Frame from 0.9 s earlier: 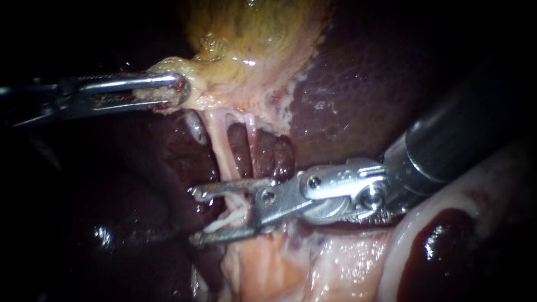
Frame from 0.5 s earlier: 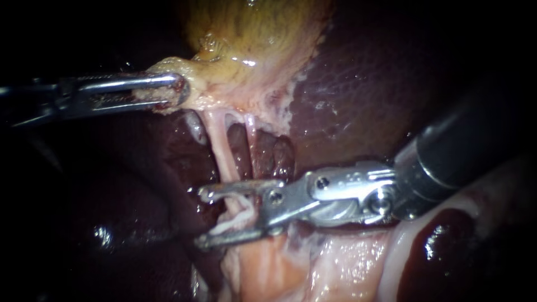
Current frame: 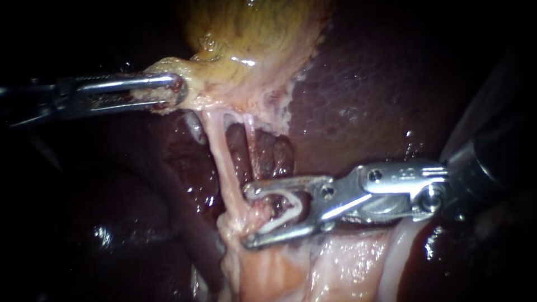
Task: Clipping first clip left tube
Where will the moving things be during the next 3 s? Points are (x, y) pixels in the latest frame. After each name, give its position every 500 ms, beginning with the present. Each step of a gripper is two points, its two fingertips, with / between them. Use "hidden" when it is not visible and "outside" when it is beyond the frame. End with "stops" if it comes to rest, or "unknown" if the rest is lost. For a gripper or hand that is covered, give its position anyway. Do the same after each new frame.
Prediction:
white surgical clip: (278, 208) (266, 195) (244, 192) (230, 204) (221, 233) (220, 239) (212, 242)
thick pale pink tube: (224, 164) (222, 163) (222, 161) (222, 162) (214, 176) (213, 179) (211, 180)
right gripper: (245, 190)/(244, 243) (239, 179)/(234, 230) (218, 176)/(212, 223) (201, 188)/(196, 235) (187, 217)/(184, 266) (185, 225)/(182, 268) (178, 238)/(177, 250)

